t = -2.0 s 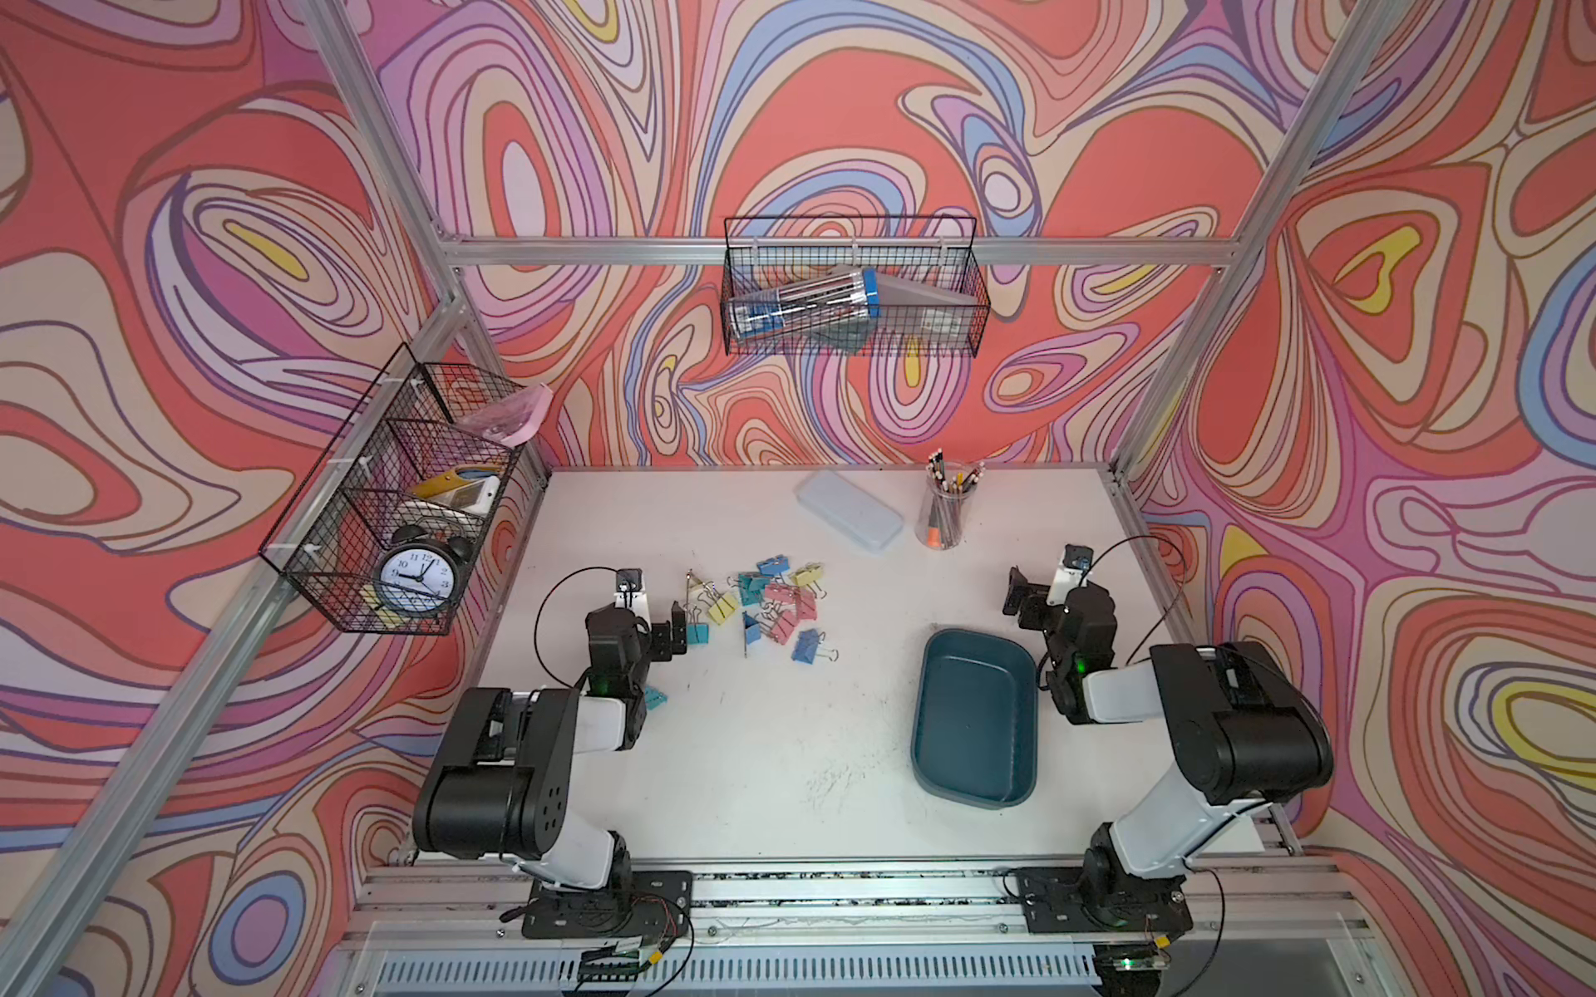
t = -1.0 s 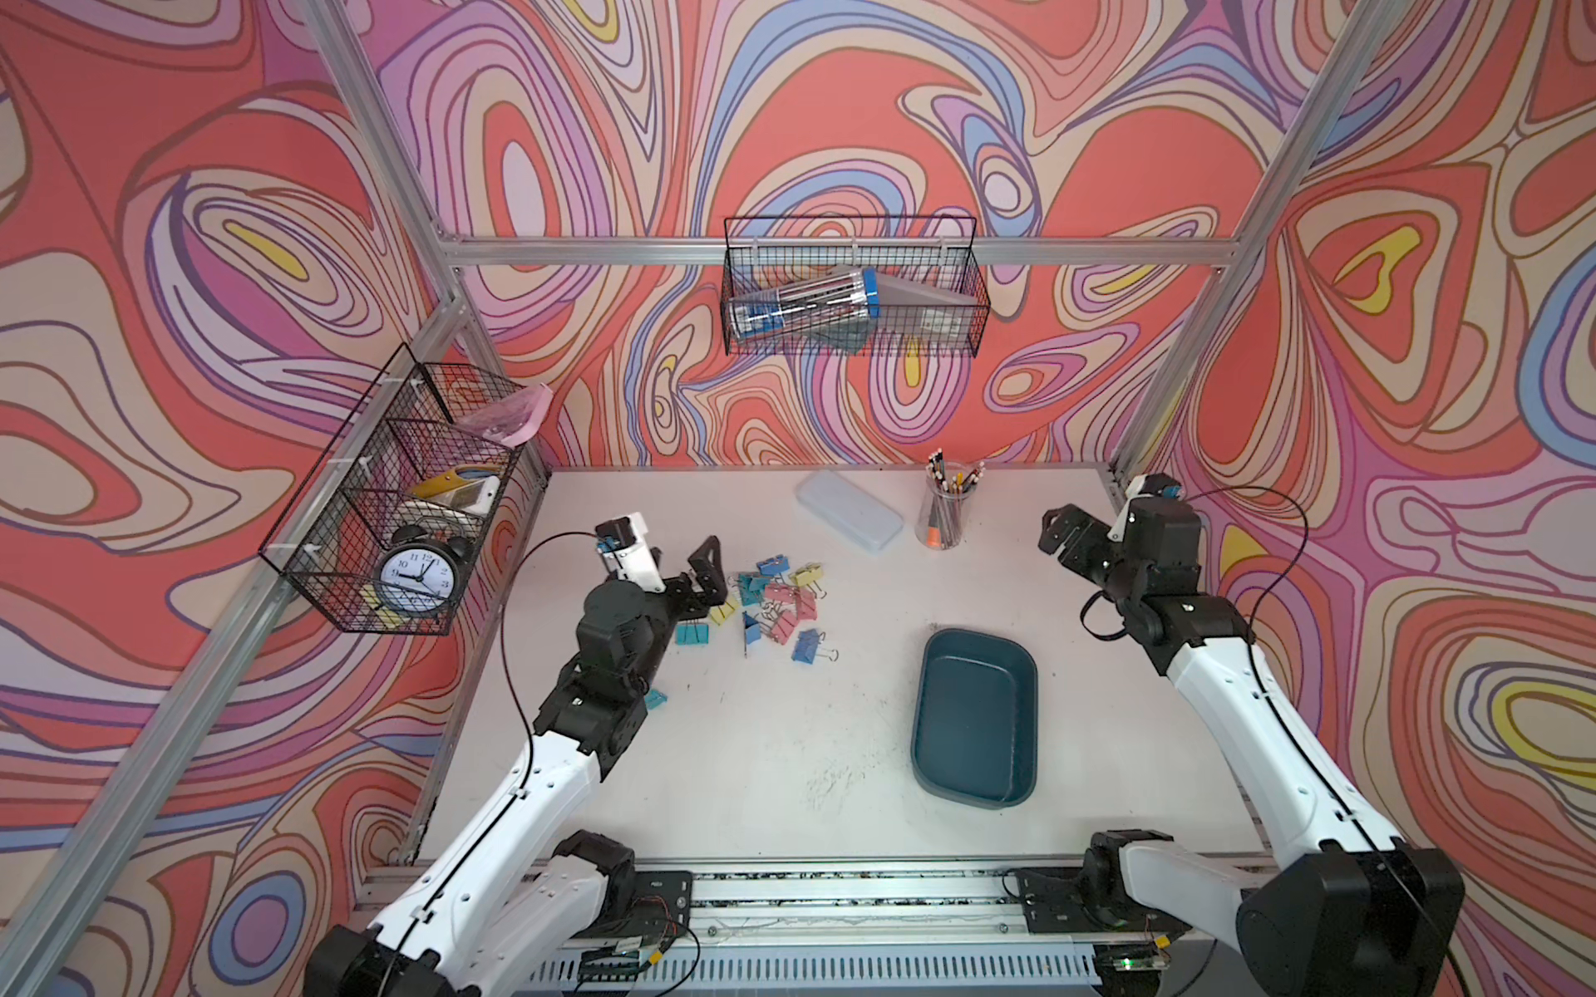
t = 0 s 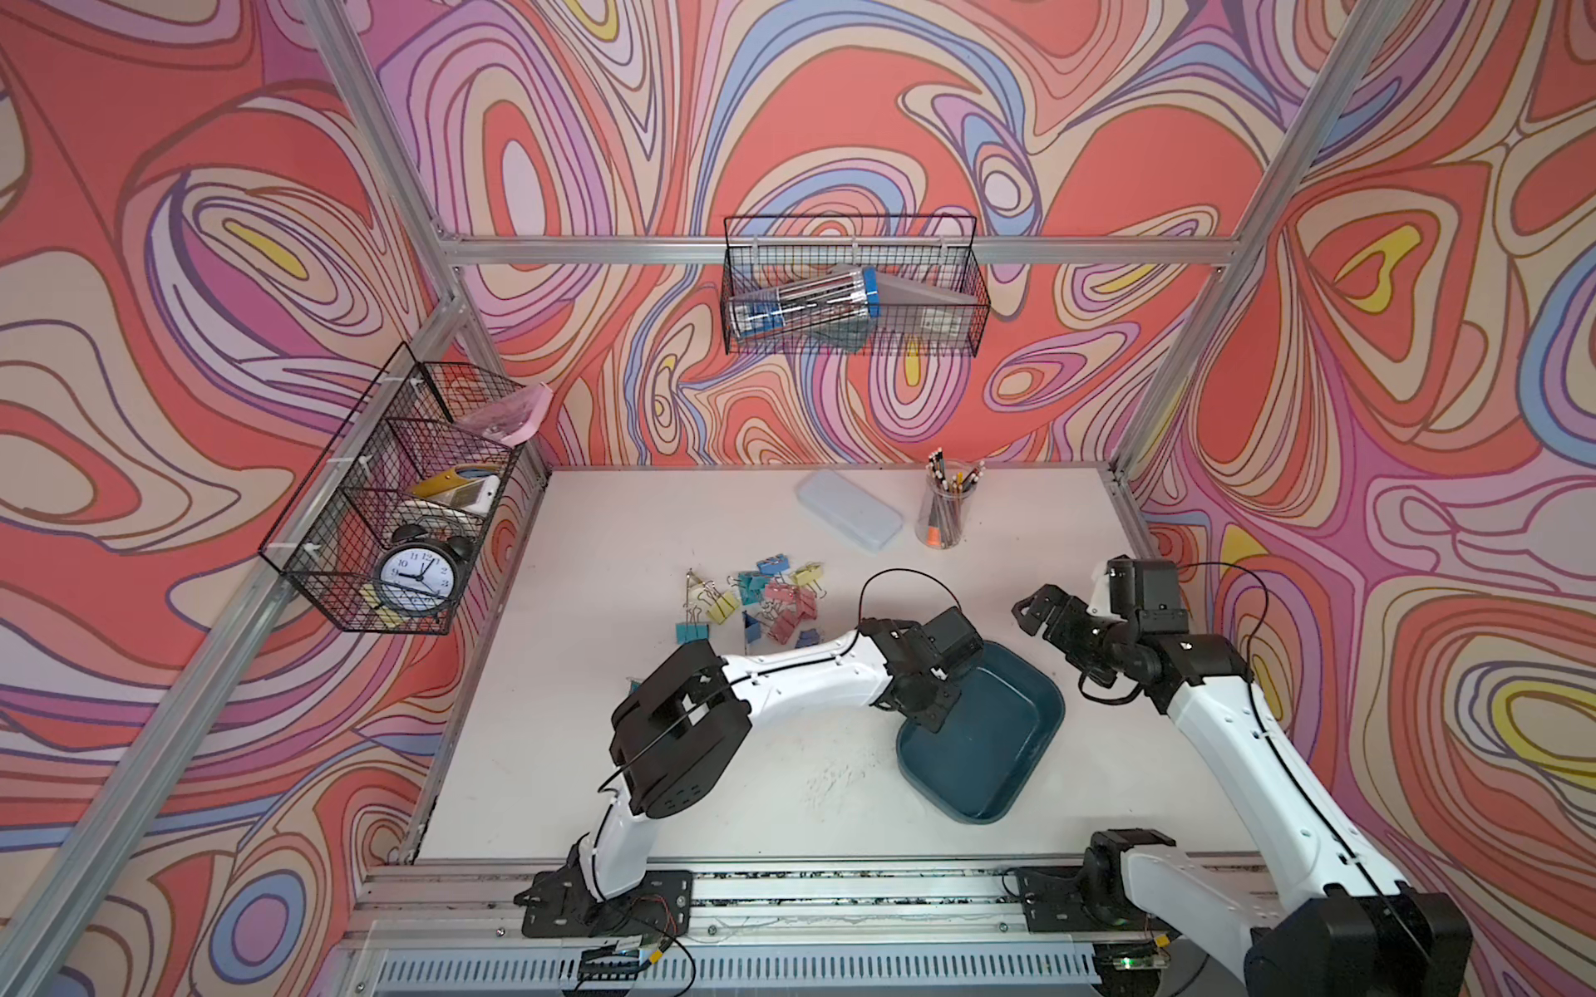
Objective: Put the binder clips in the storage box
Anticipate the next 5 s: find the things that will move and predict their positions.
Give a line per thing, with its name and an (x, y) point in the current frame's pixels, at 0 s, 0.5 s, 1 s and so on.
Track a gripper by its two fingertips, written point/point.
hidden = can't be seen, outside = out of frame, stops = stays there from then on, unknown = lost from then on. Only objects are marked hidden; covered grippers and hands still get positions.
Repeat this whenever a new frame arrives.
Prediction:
dark teal storage box: (980, 730) (949, 720) (935, 716) (912, 697) (892, 714) (882, 716) stops
blue binder clip: (808, 646) hidden hidden hidden hidden hidden hidden (808, 646) (810, 641) (815, 630) (819, 699)
robot's left gripper: (926, 704)/(931, 707) (892, 653)/(910, 678) (869, 605)/(919, 651) (819, 618)/(879, 647) (786, 615)/(847, 632) (772, 616)/(833, 629) (754, 620)/(816, 628) (687, 633)/(752, 623) stops
robot's right gripper: (1017, 611)/(1067, 647) (1000, 649)/(1051, 680) (982, 675)/(1014, 685) (983, 688)/(988, 689) (966, 735)/(972, 736) (930, 684)/(962, 687) (923, 639)/(963, 645) (817, 631)/(844, 638) (811, 632)/(812, 632) (821, 597)/(822, 597) (835, 716)/(836, 716)

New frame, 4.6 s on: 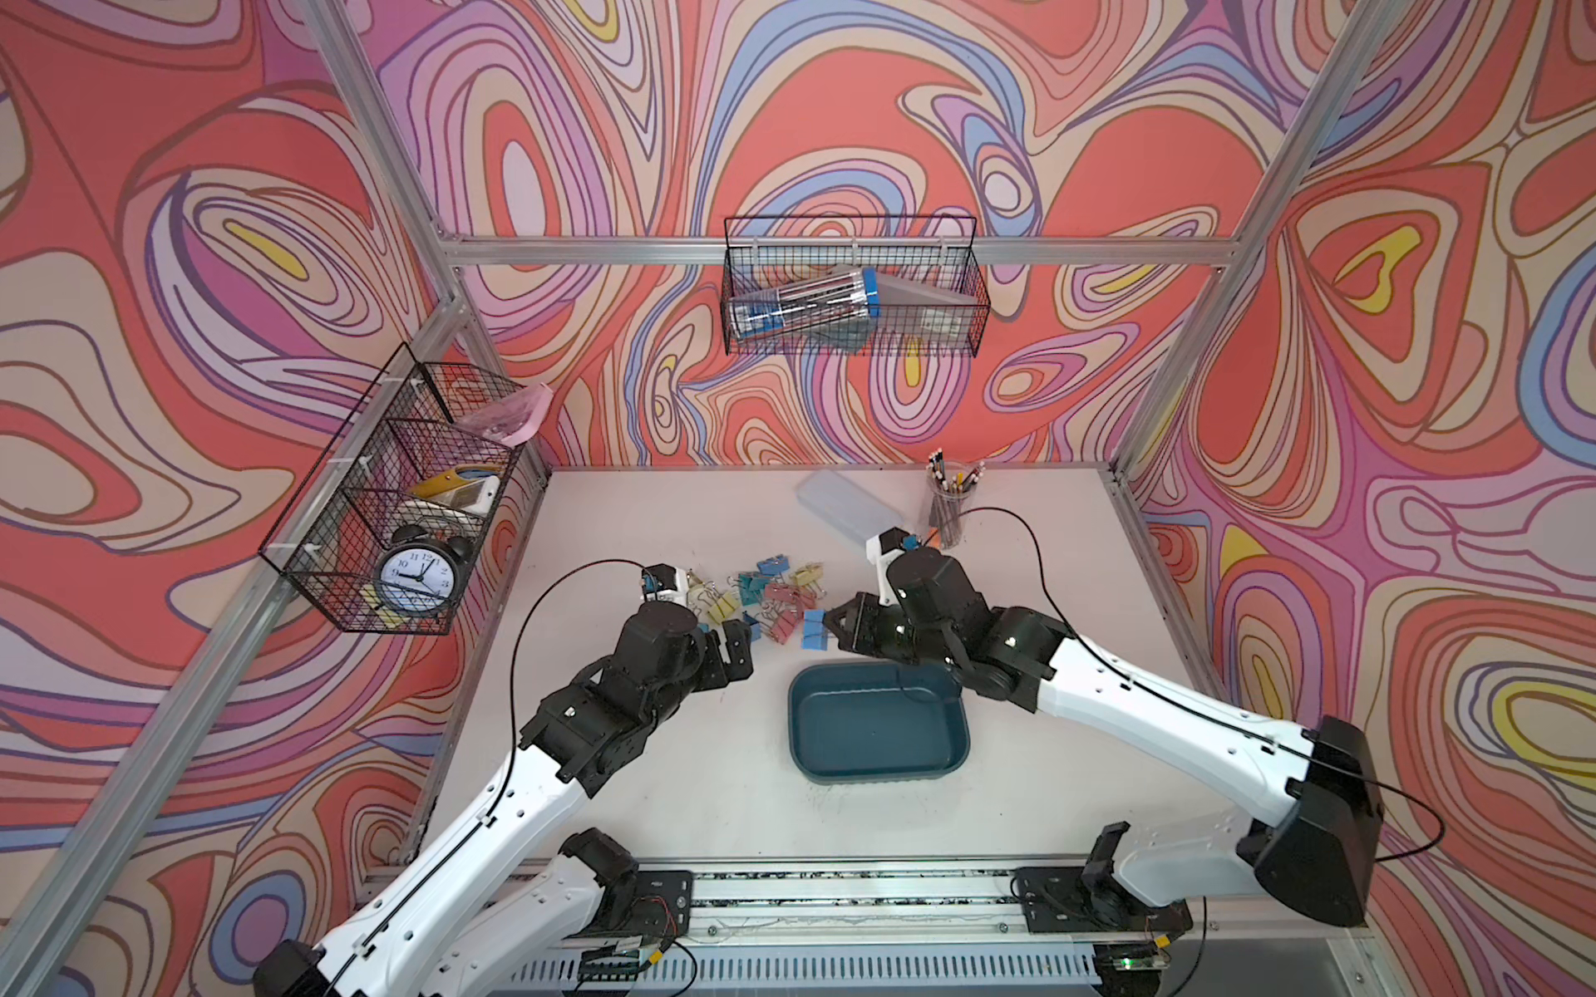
blue binder clip: (815, 628) (820, 716) (821, 731) stops
blue binder clip: (751, 633) (751, 633) (751, 633) hidden (751, 633) (752, 630) (773, 651) (806, 690) (823, 709) stops
robot's left gripper: (683, 640)/(748, 629) (685, 641)/(749, 628) (684, 644)/(749, 630) (677, 641)/(742, 628) (671, 644)/(736, 630) (672, 645)/(738, 631) (669, 642)/(735, 629) (671, 633)/(736, 621) (682, 634)/(746, 624) (682, 639)/(746, 628) (624, 660)/(682, 626)
robot's right gripper: (827, 621)/(827, 621) (828, 717)/(828, 717) (822, 713)/(839, 715) (764, 617)/(783, 613) (773, 647)/(791, 638) (767, 641)/(769, 640) (771, 635)/(771, 634) (836, 710)/(837, 710) (845, 722)/(846, 722) (834, 710)/(840, 709) (835, 651)/(862, 648)

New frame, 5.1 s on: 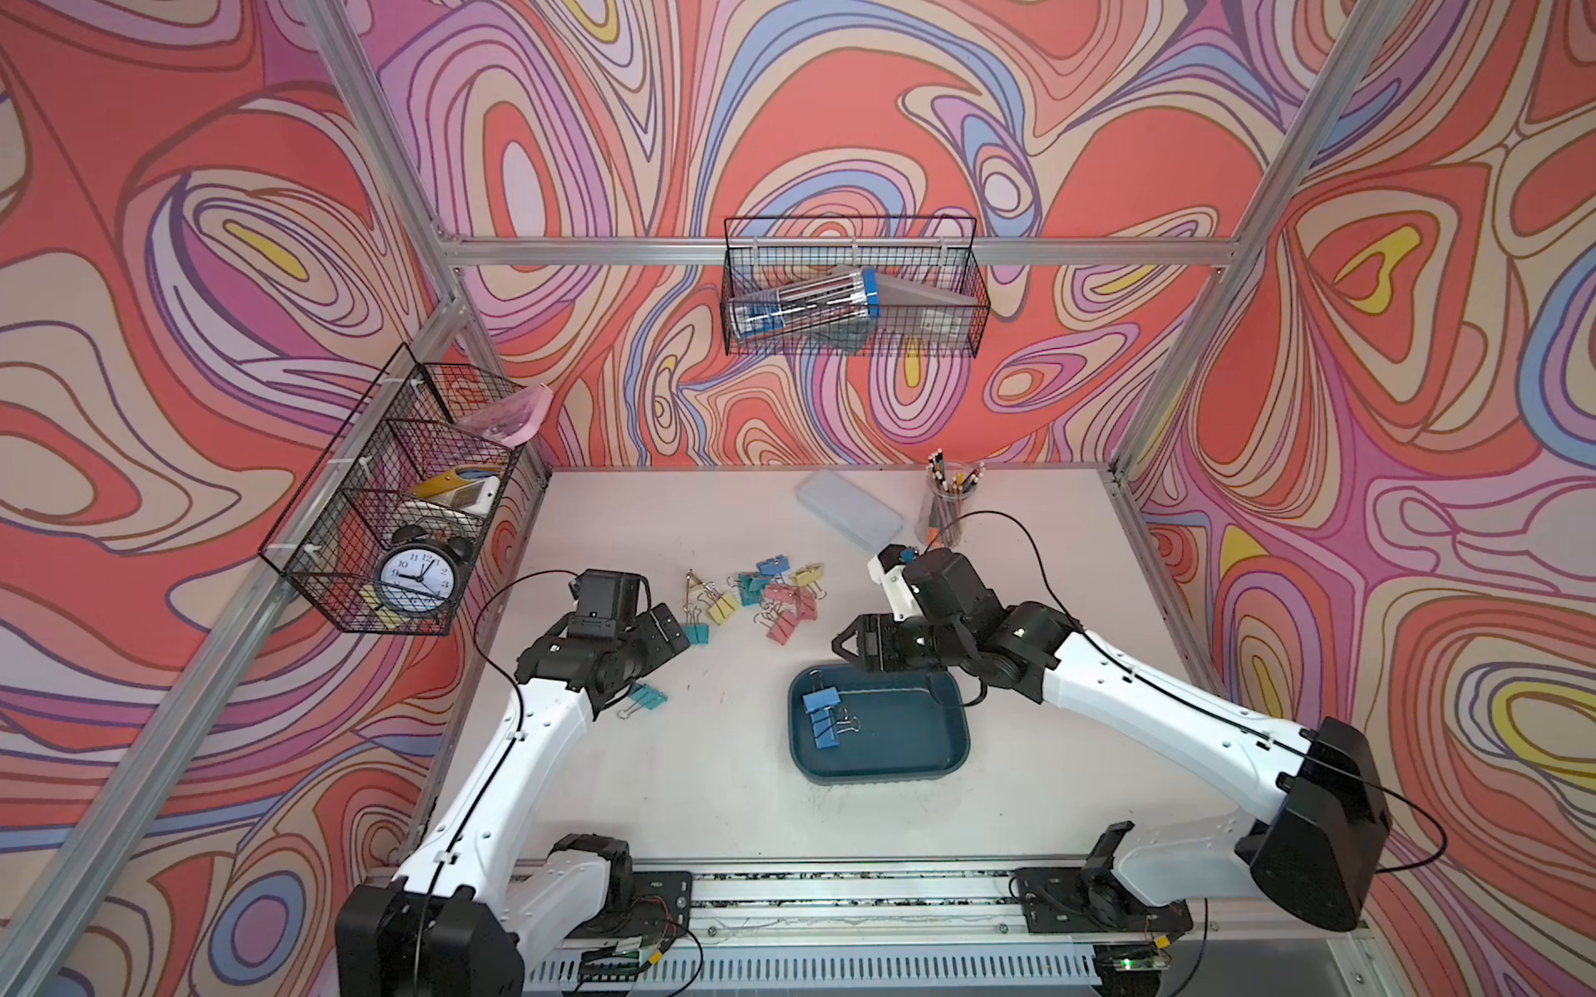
teal binder clip: (651, 698) hidden (663, 698) (665, 696) hidden hidden hidden (830, 755) stops
robot's left gripper: (619, 668)/(675, 631) (624, 705)/(668, 679) (647, 695)/(677, 677) (659, 689)/(679, 678) (690, 679)/(711, 669) (846, 714)/(869, 730) (830, 729)/(850, 749) (799, 671)/(838, 693) (703, 655)/(735, 639) (695, 679)/(747, 656) (696, 680)/(749, 658)
robot's right gripper: (836, 646)/(865, 644) (832, 656)/(861, 657) (842, 655)/(871, 658) (847, 659)/(877, 664) (855, 646)/(890, 655) (886, 628)/(926, 642) (890, 642)/(930, 657) (845, 604)/(882, 615) (780, 586)/(805, 590) (786, 603)/(807, 601) (791, 599)/(804, 597)

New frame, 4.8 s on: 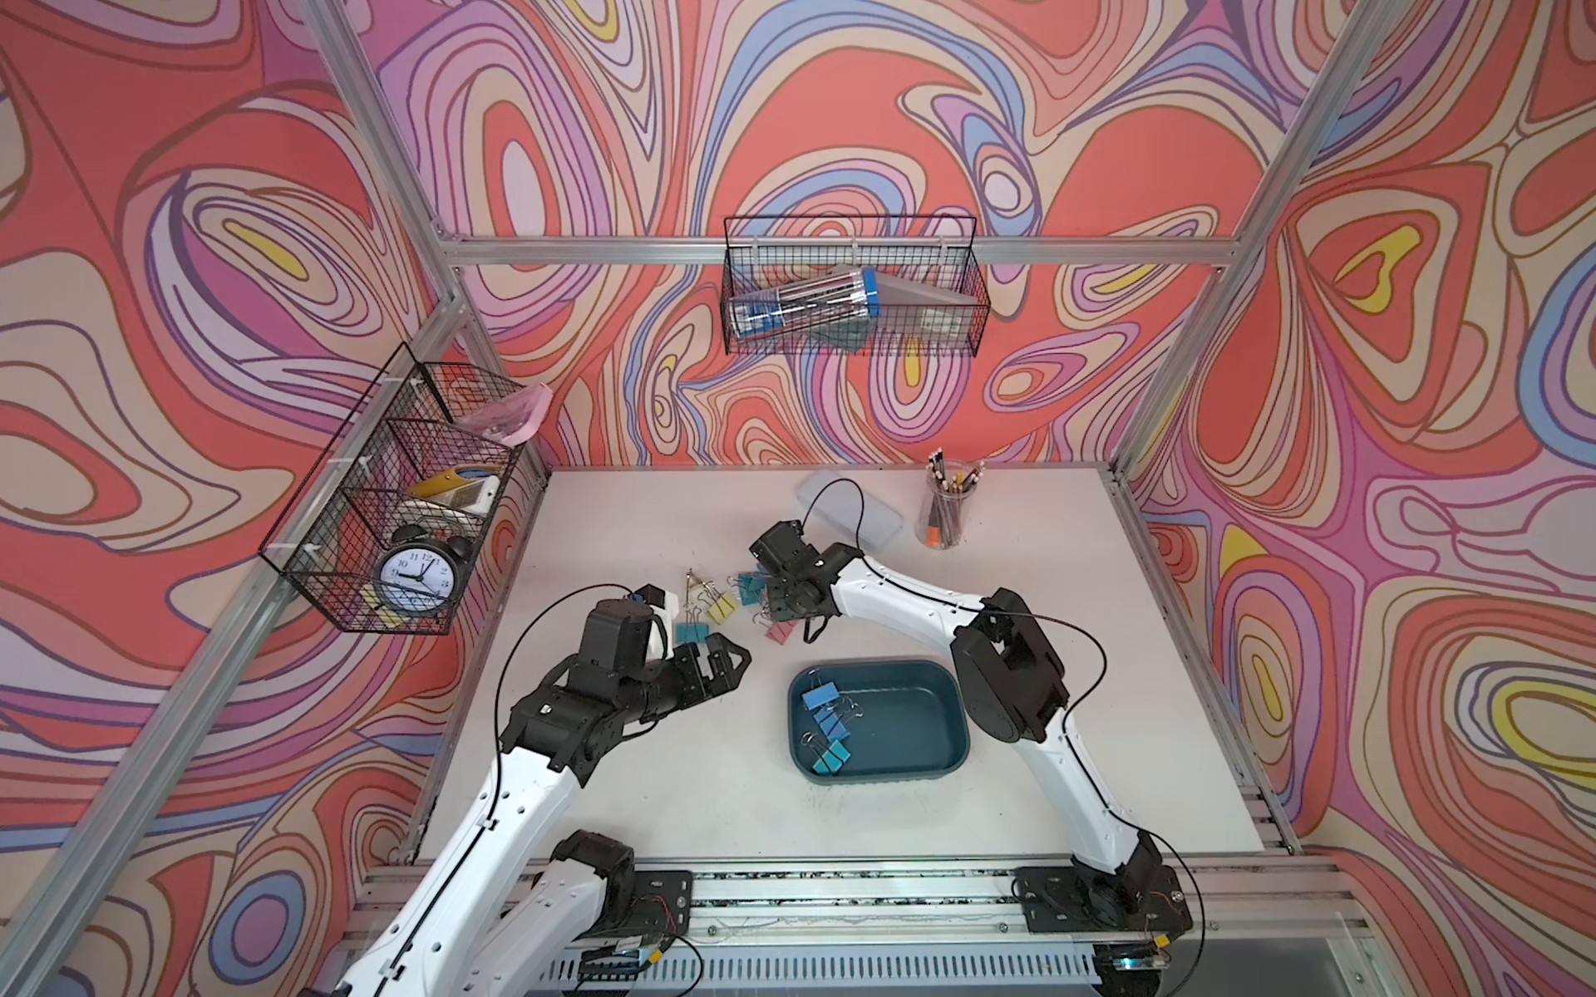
robot's right gripper: (784, 602)/(803, 599) (804, 596)/(807, 595) (818, 584)/(818, 584) (871, 642)/(872, 642) (873, 695)/(874, 695) (863, 705)/(873, 708) (861, 625)/(890, 635) (808, 569)/(838, 584) (810, 563)/(830, 579) (804, 553)/(823, 571) (808, 566)/(808, 567)

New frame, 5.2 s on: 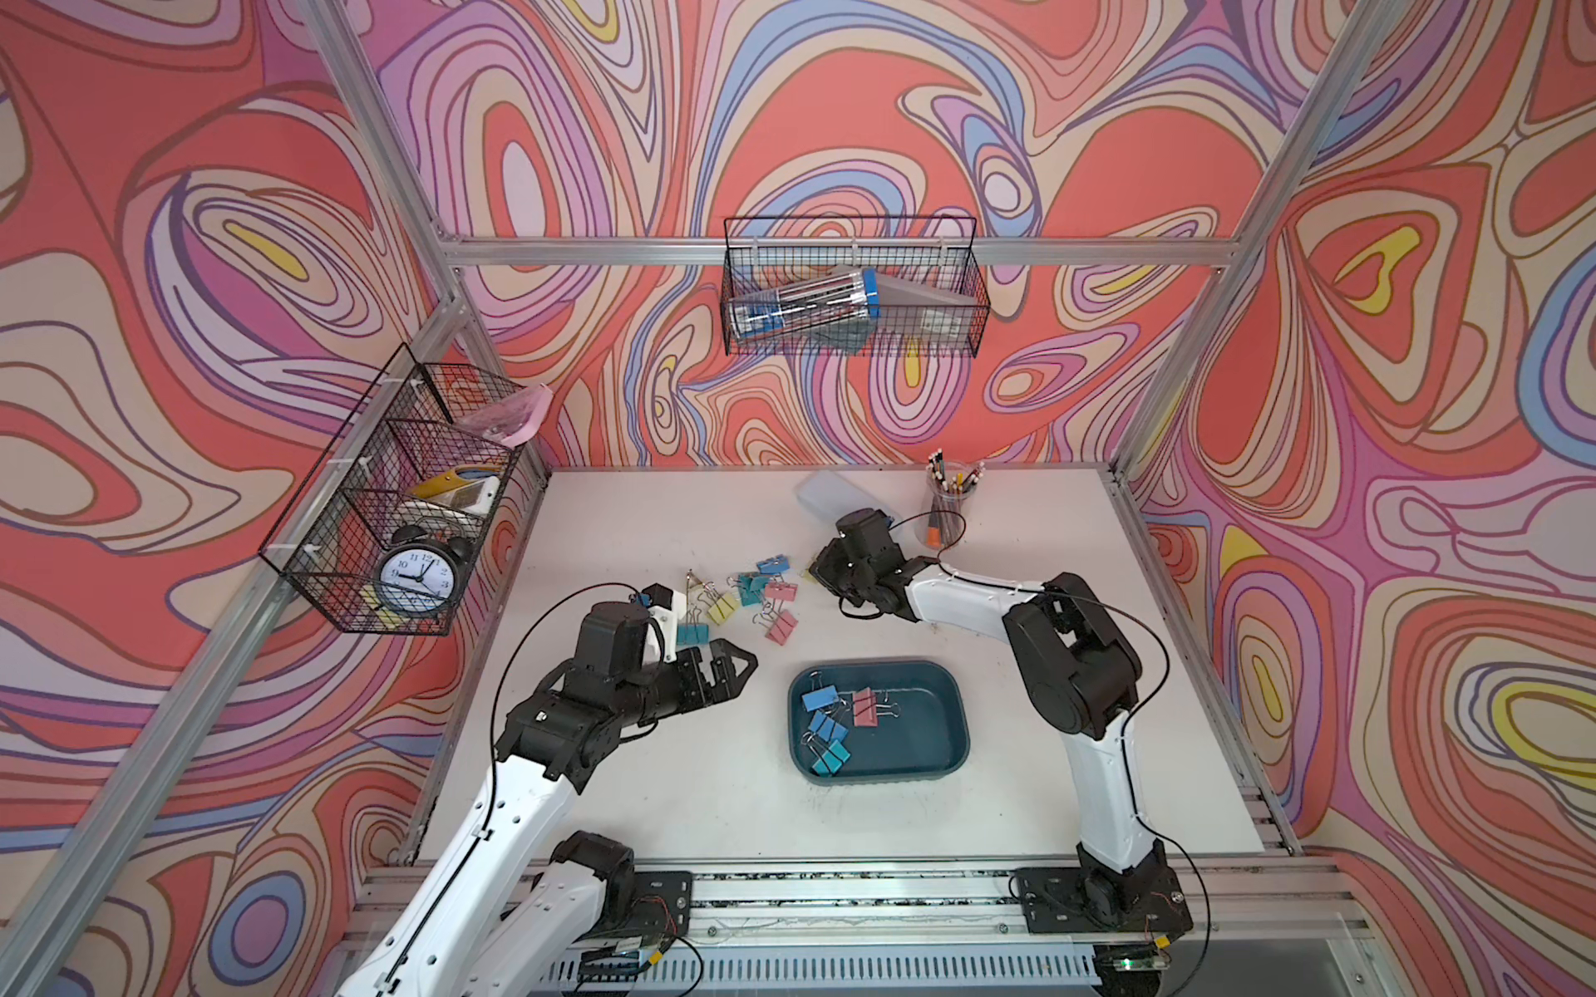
yellow binder clip: hidden hidden (850, 705) (856, 734) (863, 745) stops
pink binder clip: (781, 626) (781, 626) (781, 626) (781, 626) (781, 626) (781, 626) (781, 626) (781, 626) hidden hidden (865, 673)
robot's left gripper: (703, 678)/(755, 661) (707, 679)/(757, 661) (715, 674)/(764, 655) (713, 673)/(762, 654) (712, 672)/(761, 654) (676, 663)/(730, 645) (653, 672)/(711, 652) (664, 674)/(720, 656) (667, 672)/(723, 654) (669, 669)/(724, 652) (679, 660)/(732, 643)
robot's right gripper: (816, 566)/(816, 567) (848, 551)/(848, 551) (863, 668)/(864, 668) (860, 733)/(861, 733) (857, 728)/(871, 729) (775, 599)/(791, 598) (754, 612)/(778, 608) (763, 614)/(780, 610) (777, 601)/(778, 601) (789, 589)/(790, 589) (868, 618)/(869, 618)

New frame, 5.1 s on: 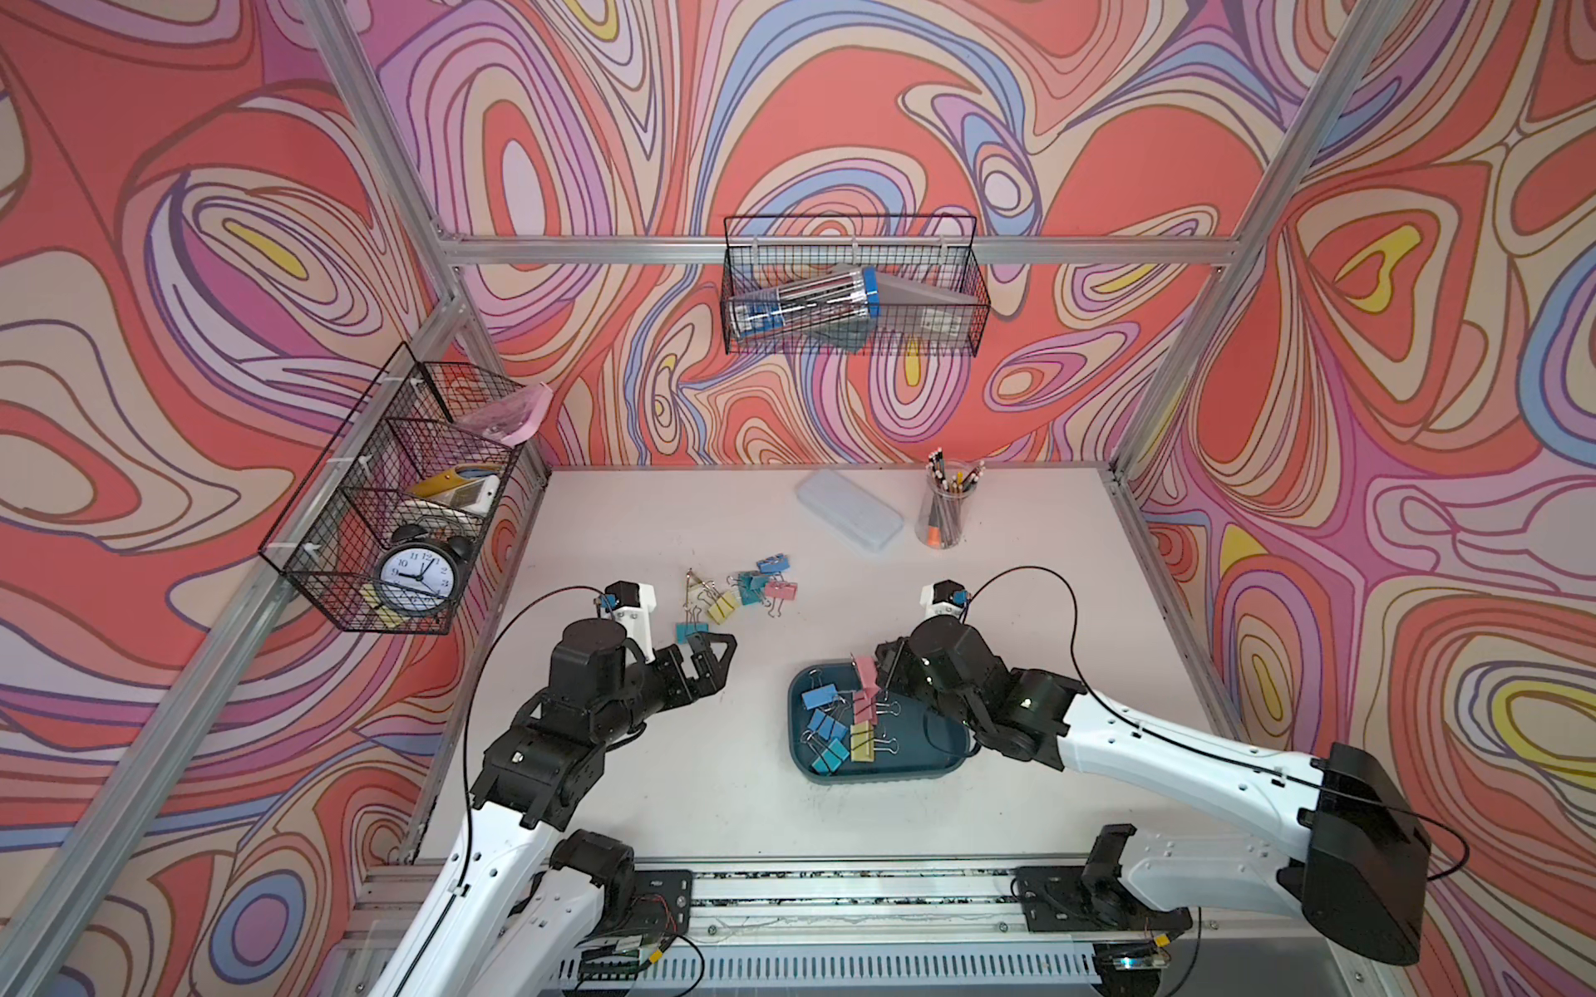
pink binder clip: (865, 673) (859, 701) (870, 705) (870, 705) (870, 705) (870, 705) (870, 705) hidden hidden hidden (870, 705)
pink binder clip: (781, 596) (781, 596) (781, 596) hidden hidden hidden hidden hidden hidden (855, 758) (855, 758)
robot's left gripper: (680, 659)/(733, 642) (683, 666)/(737, 646) (728, 643)/(749, 629) (772, 612)/(795, 590) (774, 600)/(786, 590) (781, 600)/(783, 598) (790, 641)/(793, 640) (840, 746)/(844, 747) (862, 764)/(866, 765) (865, 714)/(897, 725) (695, 619)/(729, 618)
robot's right gripper: (879, 651)/(880, 651) (868, 683)/(873, 685) (884, 636)/(915, 651) (875, 618)/(918, 635) (886, 623)/(931, 641) (889, 627)/(936, 645) (920, 599)/(968, 628) (946, 605)/(994, 645) (961, 615)/(1010, 657) (951, 602)/(1002, 637) (825, 568)/(868, 580)

